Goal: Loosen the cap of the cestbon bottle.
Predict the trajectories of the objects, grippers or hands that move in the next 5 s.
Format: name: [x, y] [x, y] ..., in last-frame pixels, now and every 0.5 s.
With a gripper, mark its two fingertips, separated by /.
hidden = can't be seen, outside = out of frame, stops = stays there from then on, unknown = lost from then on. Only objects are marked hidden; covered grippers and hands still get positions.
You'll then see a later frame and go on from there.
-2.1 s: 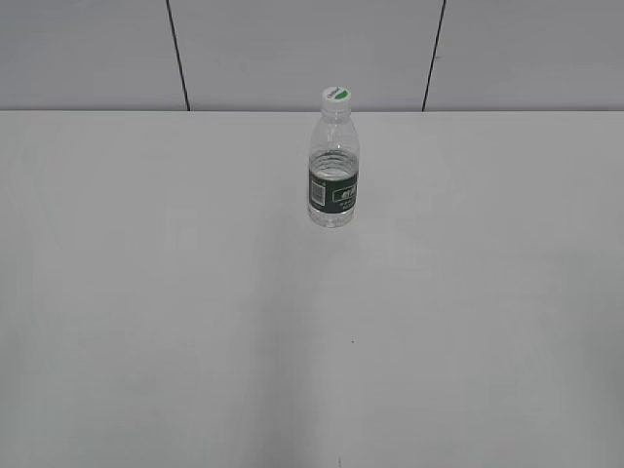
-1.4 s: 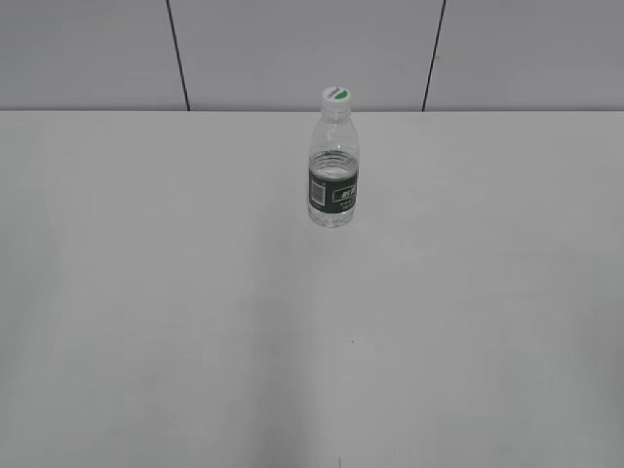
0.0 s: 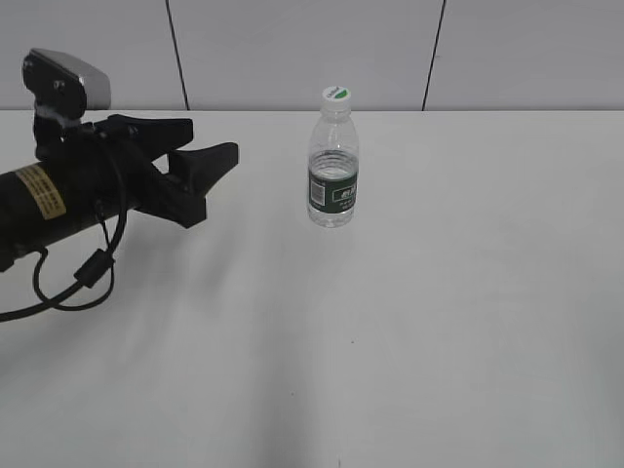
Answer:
clear water bottle with green label: [333, 165] [333, 165] [333, 165] [333, 165] [333, 165] [335, 167] [341, 176] [336, 180] [333, 186] [339, 206] [336, 228]
white and green bottle cap: [336, 97] [336, 97] [336, 97] [336, 97] [336, 97] [337, 98] [342, 104] [339, 103] [337, 105] [341, 128] [338, 154]
robot's left gripper: [207, 124]/[238, 141] [236, 148]/[261, 171] [269, 146]/[299, 170] [309, 151]/[335, 170] [337, 160]/[361, 177] [344, 176]/[364, 190] [348, 180]/[364, 192] [375, 179]/[380, 201] [341, 201]/[346, 222] [353, 222]/[361, 243] [350, 235]/[358, 255]

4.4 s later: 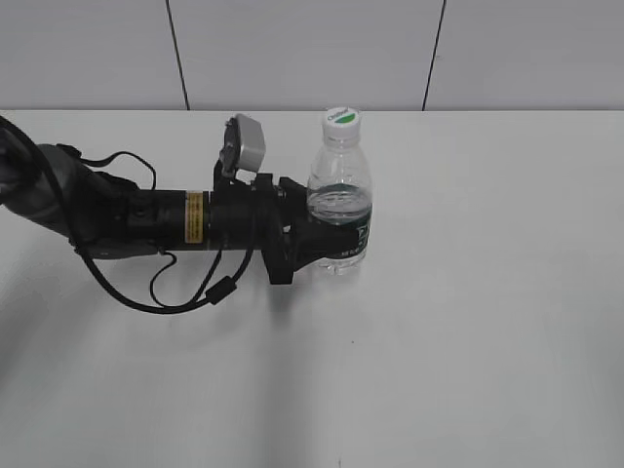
clear water bottle with green label: [339, 200] [336, 228] stops
white and green bottle cap: [341, 121] [338, 154] stops
robot's left gripper: [355, 212]/[363, 234] [350, 238]/[358, 258] stops
robot's right gripper: outside outside outside outside [557, 105]/[617, 121] [405, 65]/[460, 80] [330, 110]/[383, 123] [305, 131]/[359, 143] [303, 151]/[350, 161] [312, 154]/[344, 161] [313, 163]/[338, 154]

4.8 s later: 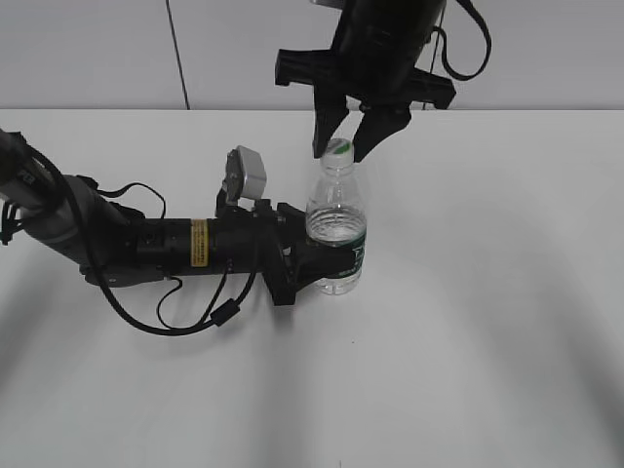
white and green bottle cap: [337, 152] [337, 153] [342, 154] [331, 152] [331, 150] [328, 136] [381, 147] [467, 174] [552, 202] [579, 224] [570, 242]
robot's right gripper: [313, 157]/[344, 158] [317, 168]/[331, 151] [336, 167]/[335, 143] [326, 171]/[311, 146] [327, 170]/[308, 146] [325, 162]/[307, 138] [335, 128]/[334, 103] [463, 121]/[483, 116] [560, 212]/[583, 212] [559, 227]/[583, 226] [551, 243]/[573, 241]

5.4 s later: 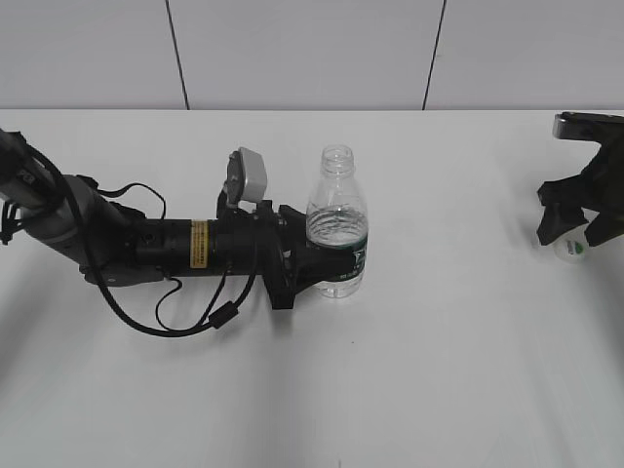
robot's left gripper: [352, 239]/[359, 259] [351, 237]/[361, 263] [353, 214]/[365, 243] [358, 121]/[374, 155] outside/[290, 19] [51, 98]/[112, 103] outside/[59, 129] outside outside stops
robot's right gripper: [541, 244]/[581, 241] [539, 243]/[580, 242] [539, 246]/[579, 245] [538, 204]/[578, 208] [544, 149]/[585, 156] [559, 120]/[602, 127] [613, 130]/outside outside outside stops

